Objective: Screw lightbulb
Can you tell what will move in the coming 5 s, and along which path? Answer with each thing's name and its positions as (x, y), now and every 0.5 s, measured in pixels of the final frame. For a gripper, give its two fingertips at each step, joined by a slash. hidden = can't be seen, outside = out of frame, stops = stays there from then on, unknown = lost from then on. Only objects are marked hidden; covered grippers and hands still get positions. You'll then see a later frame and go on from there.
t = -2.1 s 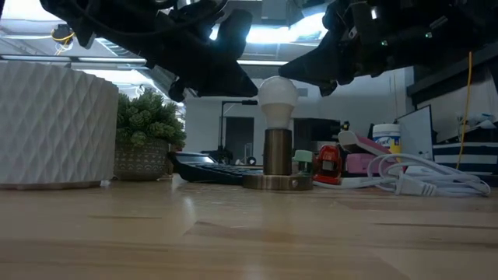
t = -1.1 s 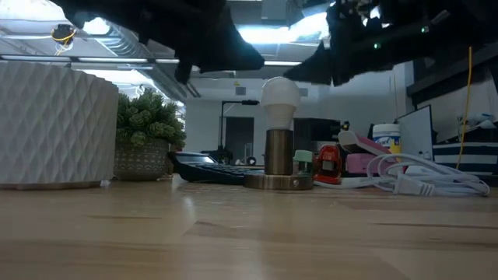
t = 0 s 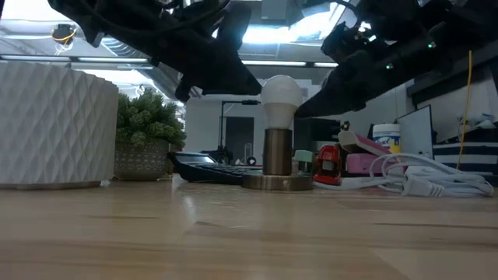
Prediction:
white light bulb: (280, 100) (276, 98) (276, 98) (276, 98) (276, 98) (276, 98) (275, 99) (275, 99) (275, 100) (273, 100) (270, 100)
robot's left gripper: (259, 95)/(261, 94) (252, 94)/(254, 93) (247, 51)/(248, 50) (249, 20)/(251, 17) (245, 43)/(246, 41) (264, 86)/(265, 85) (261, 92)/(263, 91) (249, 101)/(251, 100) (248, 69)/(250, 68) (264, 89)/(266, 87) (256, 102)/(257, 101)
robot's right gripper: (293, 112)/(293, 112) (305, 108)/(305, 109) (303, 74)/(303, 75) (305, 56)/(305, 57) (297, 78)/(297, 79) (292, 85)/(292, 85) (292, 88)/(292, 89) (296, 83)/(295, 84) (296, 42)/(296, 43) (286, 95)/(286, 95) (286, 91)/(285, 92)

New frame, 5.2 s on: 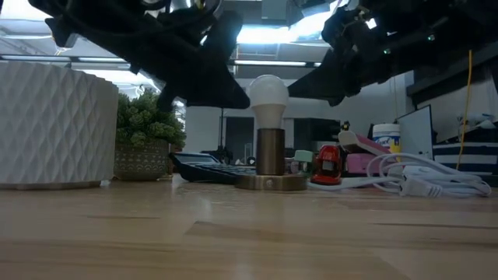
white light bulb: (268, 100) (267, 99) (267, 99) (266, 99) (265, 99) (263, 99) (261, 99) (258, 98) stops
brass lamp base: (271, 165) (267, 165) (267, 165) (265, 165) (264, 165) (262, 165) (258, 165) (255, 165) stops
coiled white power cord with switch: (422, 177) (420, 177) (420, 177) (419, 177) (418, 177) (417, 177) (415, 177) (413, 177) stops
robot's left gripper: (249, 107)/(251, 106) (242, 104)/(244, 103) (252, 68)/(253, 67) (252, 88)/(253, 87) (236, 97)/(238, 96) (245, 59)/(247, 57) (252, 90)/(254, 89) (231, 103)/(233, 103) (235, 65)/(237, 64) (249, 62)/(250, 60) (243, 90)/(245, 89)
robot's right gripper: (287, 91)/(287, 92) (292, 80)/(291, 81) (287, 62)/(287, 63) (280, 88)/(280, 88) (285, 75)/(284, 76) (281, 43)/(281, 44) (275, 89)/(275, 89) (280, 79)/(279, 80) (274, 17)/(274, 19) (276, 93)/(276, 93) (276, 89)/(276, 90)

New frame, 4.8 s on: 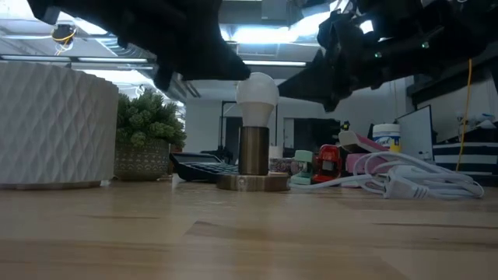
coiled white power cord with switch: (412, 177) (407, 177) (409, 177) (409, 177) (402, 177) (371, 178) (360, 181) stops
robot's left gripper: (248, 77)/(250, 76) (237, 94)/(239, 93) (231, 86)/(232, 85) (247, 59)/(249, 58) (242, 101)/(244, 100) (232, 108)/(234, 107) (228, 94)/(230, 94) (241, 51)/(243, 49) (242, 25)/(244, 22) (235, 48)/(237, 47) (242, 63)/(243, 61)
robot's right gripper: (276, 90)/(276, 91) (278, 87)/(277, 88) (275, 24)/(274, 26) (272, 87)/(273, 88) (271, 100)/(271, 101) (277, 96)/(277, 97) (278, 48)/(277, 49) outside outside (294, 47)/(294, 49) (274, 78)/(274, 79)

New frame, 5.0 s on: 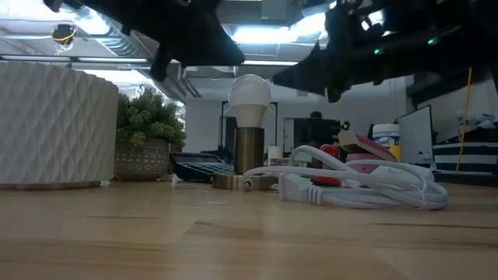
white light bulb: (250, 99) (249, 99) (248, 99) (249, 97) (263, 91) (266, 89) (267, 89) (268, 89) (267, 90) stops
brass lamp base: (249, 165) (248, 165) (247, 165) (248, 165) (262, 164) stops
coiled white power cord with switch: (360, 181) (360, 181) (353, 182) (321, 186) (222, 202) (202, 205) stops
robot's left gripper: (242, 63)/(243, 61) (236, 78)/(238, 76) (233, 91)/(235, 90) (227, 92)/(228, 91) (227, 92)/(229, 91) (229, 92)/(231, 91) (242, 84)/(244, 83) (249, 87)/(251, 86) (247, 85)/(249, 84) (247, 78)/(249, 76) (251, 42)/(252, 41)
robot's right gripper: (274, 78)/(274, 79) (262, 87)/(263, 87) (243, 112)/(243, 112) (251, 120)/(251, 120) (266, 121)/(267, 121) (314, 54)/(314, 55) (292, 62)/(292, 62) (289, 67)/(289, 68) (286, 75)/(287, 76) (278, 88)/(278, 89) (292, 13)/(292, 14)

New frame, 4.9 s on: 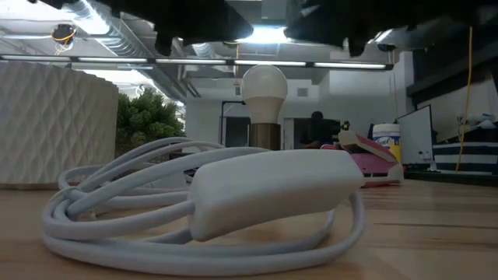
white light bulb: (265, 93) (263, 93) (262, 94) (269, 93) (275, 92) (274, 91) (272, 89) (271, 86) (270, 86) (268, 86) (263, 90)
robot's left gripper: (251, 36)/(253, 34) (253, 79)/(255, 78) (251, 78)/(252, 77) (250, 72)/(252, 70) (252, 58)/(254, 57) (259, 76)/(260, 75) (255, 82)/(257, 81) (252, 82)/(254, 81) (243, 80)/(245, 79) (253, 84)/(255, 83) (252, 89)/(253, 88)
robot's right gripper: (286, 34)/(286, 35) (284, 72)/(285, 73) (280, 86)/(280, 87) (279, 92)/(280, 93) (304, 20)/(305, 21) (289, 78)/(290, 79) (281, 86)/(282, 87) (275, 97)/(276, 97) (285, 45)/(286, 46) (296, 73)/(297, 74) (282, 84)/(283, 84)

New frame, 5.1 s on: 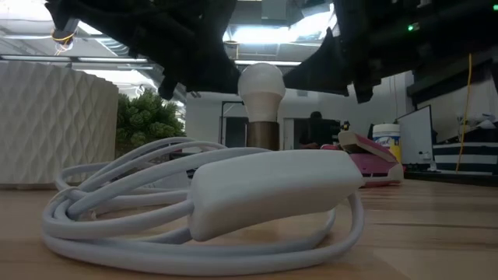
white light bulb: (261, 91) (270, 88) (272, 88) (271, 89) (269, 92) (266, 94) (265, 95) stops
coiled white power cord with switch: (205, 206) (207, 207) (207, 208) (210, 208) (218, 209) (226, 210) (232, 209) stops
robot's left gripper: (249, 94)/(250, 93) (246, 98)/(248, 97) (239, 97)/(241, 97) (243, 98)/(244, 98) (246, 96)/(247, 95) (246, 97)/(248, 96) (239, 89)/(241, 88) (231, 88)/(233, 87) (241, 98)/(243, 97) (242, 92)/(244, 91) (226, 76)/(227, 75)
robot's right gripper: (281, 85)/(282, 86) (273, 99)/(274, 99) (285, 39)/(286, 40) (301, 49)/(301, 50) (284, 80)/(285, 80) (280, 90)/(281, 91) (284, 61)/(285, 62) (298, 44)/(298, 46) (278, 84)/(279, 85) (283, 90)/(284, 91) (293, 56)/(294, 57)

